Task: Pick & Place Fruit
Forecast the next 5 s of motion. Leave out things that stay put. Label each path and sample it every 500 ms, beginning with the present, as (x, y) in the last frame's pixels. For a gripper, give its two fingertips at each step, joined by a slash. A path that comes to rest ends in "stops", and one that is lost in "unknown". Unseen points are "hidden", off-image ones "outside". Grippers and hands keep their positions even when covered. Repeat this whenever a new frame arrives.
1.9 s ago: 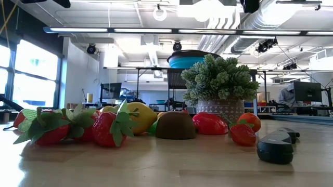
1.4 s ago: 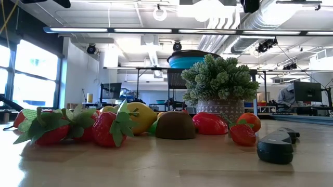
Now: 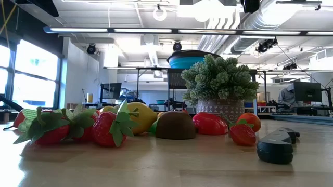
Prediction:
red toy pepper: (26, 119) (26, 119) (26, 119) (26, 119) (26, 119) (26, 119) (26, 119) (26, 119) (26, 119) (26, 117) (28, 102)
robot's left gripper: (58, 16)/outside (38, 29)/(48, 19) (19, 53)/(32, 46) (14, 77)/(30, 72) (17, 97)/(32, 92) (20, 110)/(35, 105) (18, 124)/(33, 122) (18, 125)/(33, 122) (20, 125)/(30, 123) (20, 125)/(30, 123) (25, 108)/(34, 106)

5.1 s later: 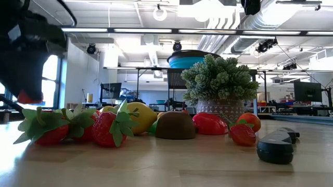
red toy pepper: (30, 96) (63, 50) (100, 20) (127, 9) hidden hidden hidden hidden hidden hidden hidden
robot's left gripper: (28, 101)/(37, 98) (69, 54)/(77, 46) (106, 28)/(112, 20) (129, 18)/(134, 12) (153, 4)/outside outside outside outside outside outside (181, 1)/outside
robot's right gripper: outside outside outside outside outside outside outside outside/(180, 3) outside/(175, 4) stops

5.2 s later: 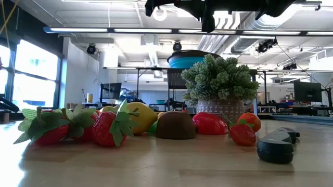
red toy pepper: hidden hidden hidden hidden hidden hidden (191, 36) (191, 52) hidden hidden hidden
robot's left gripper: (181, 1)/outside (181, 1)/outside (181, 1)/outside outside outside outside outside outside outside outside (146, 5)/(149, 0)
robot's right gripper: outside/(174, 2) outside outside outside outside (187, 15)/(187, 15) (192, 43)/(192, 43) (193, 57)/(194, 57) (193, 48)/(196, 51) (203, 11)/(203, 11) (205, 5)/(205, 5)

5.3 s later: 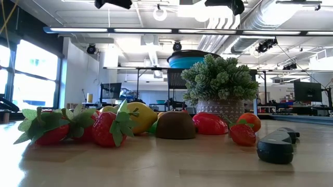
robot's left gripper: (130, 9)/(131, 6) (123, 15)/(125, 13) (125, 15)/(126, 12) (128, 28)/(131, 23) (128, 33)/(130, 28) (116, 42)/(119, 37) (112, 48)/(116, 45) (109, 62)/(115, 58) (110, 77)/(112, 74) (109, 84)/(109, 81) (111, 83)/(113, 83)

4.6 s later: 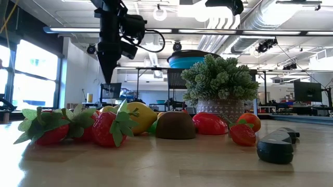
robot's left gripper: (107, 83)/(107, 81) (111, 83)/(113, 83) (110, 79)/(111, 78) (111, 76)/(114, 77) (109, 75)/(112, 78) (111, 77)/(113, 78) (109, 80)/(110, 77) (109, 81)/(106, 78) (107, 95)/(105, 92) (110, 102)/(107, 100) (111, 108)/(108, 108)

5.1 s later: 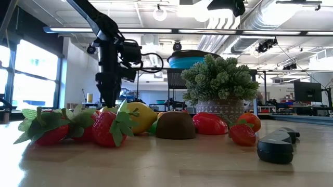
yellow toy lemon: (109, 113) (109, 113) (109, 113) (109, 113) (109, 113) (109, 113) (111, 102) (116, 84) (131, 50) (154, 23) (169, 9)
robot's left gripper: (112, 108)/(109, 108) (114, 108)/(111, 108) (109, 114)/(108, 114) (112, 114)/(111, 114) (112, 114)/(111, 114) (112, 114)/(111, 114) (105, 114)/(104, 114) (115, 94)/(115, 90) (135, 53)/(134, 46) (161, 19)/(162, 13) (173, 4)/outside

